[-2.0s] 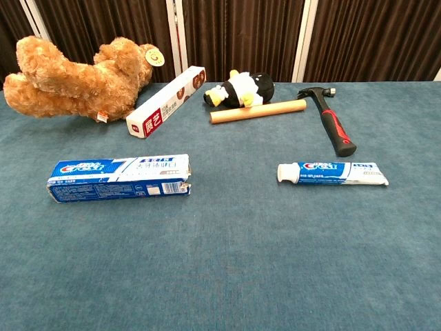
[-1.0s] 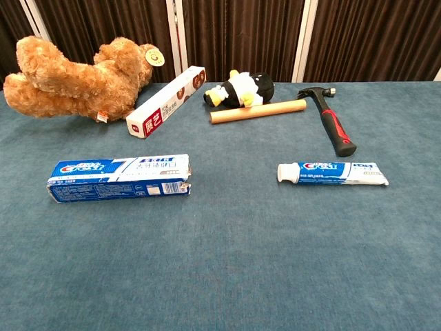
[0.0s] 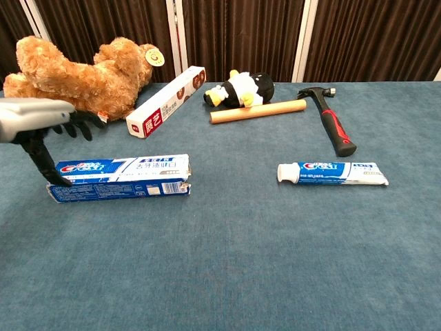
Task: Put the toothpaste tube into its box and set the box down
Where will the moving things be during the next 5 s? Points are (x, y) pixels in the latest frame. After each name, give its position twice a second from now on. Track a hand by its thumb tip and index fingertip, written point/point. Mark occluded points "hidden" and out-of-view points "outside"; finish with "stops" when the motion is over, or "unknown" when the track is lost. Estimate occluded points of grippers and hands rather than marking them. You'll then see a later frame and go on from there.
blue and white toothpaste box: (120, 179) (120, 180) (129, 170) (126, 138) (116, 88) (118, 57) (116, 46) (96, 42) (89, 44) (92, 46) (103, 53)
blue and white toothpaste tube: (332, 173) (332, 173) (332, 173) (332, 173) (332, 173) (332, 173) (332, 173) (332, 173) (332, 173) (333, 174) (344, 166)
left robot hand: (71, 185)/(104, 127) (89, 196)/(113, 154) (107, 187)/(123, 153) (103, 156)/(119, 120) (90, 111)/(105, 70) (92, 85)/(96, 39) (90, 73)/(97, 27) (71, 69)/(75, 21) (64, 71)/(68, 24) (67, 73)/(71, 27) (79, 79)/(83, 34)
right robot hand: outside outside outside outside outside outside (440, 134)/(423, 77) (380, 173)/(351, 123) (355, 180)/(334, 143) (349, 184)/(332, 155) (359, 177)/(350, 152)

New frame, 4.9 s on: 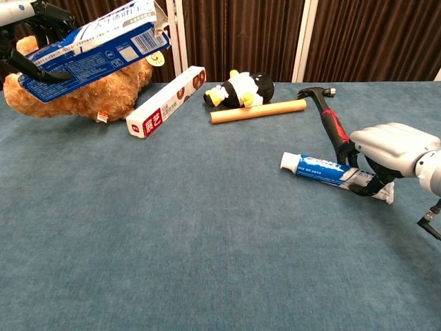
blue and white toothpaste box: (96, 51) (131, 61) (199, 74) (261, 57) (271, 42) (276, 35) (287, 36) (294, 34) (307, 37) (332, 32) (363, 35)
blue and white toothpaste tube: (337, 176) (373, 125) (418, 43) hidden hidden hidden hidden hidden hidden hidden hidden
left robot hand: (72, 77)/(76, 32) (106, 89)/(113, 43) (170, 105)/(176, 63) (229, 88)/(233, 45) (240, 70)/(244, 27) (244, 64)/(247, 20) (254, 65)/(258, 20) (262, 65)/(265, 19) (276, 66)/(279, 20) (302, 63)/(305, 16) (338, 66)/(342, 14)
right robot hand: (349, 187)/(340, 162) (397, 136)/(386, 111) outside outside outside outside outside outside outside outside outside

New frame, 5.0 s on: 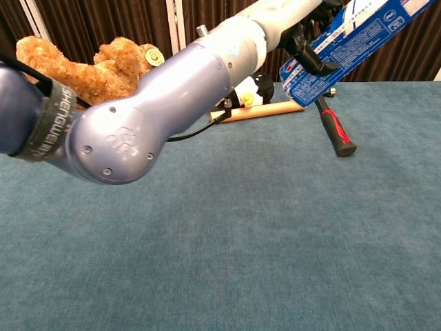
blue and white toothpaste box: (363, 35) (368, 30) (366, 42) (363, 41) (335, 17) (248, 1) hidden hidden hidden (129, 3) (162, 45)
left robot hand: (338, 66)/(342, 14) (347, 58)/(346, 9) (344, 54)/(345, 14) (337, 48)/(340, 8) (328, 30)/(329, 0) outside outside outside outside outside (139, 61)/(141, 20)

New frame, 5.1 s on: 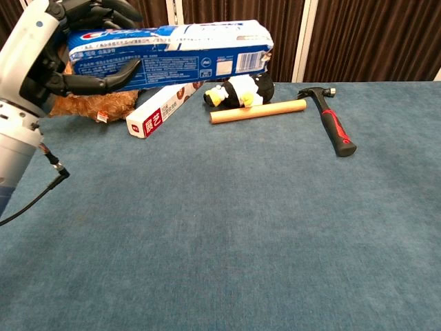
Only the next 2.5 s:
blue and white toothpaste box: (171, 56) (152, 86) (142, 127) (145, 163) (141, 183) (141, 183)
left robot hand: (139, 61)/(141, 20) (123, 91)/(128, 53) (119, 131)/(128, 97) (120, 166)/(135, 125) (87, 180)/(108, 92) (23, 153)/(36, 47)

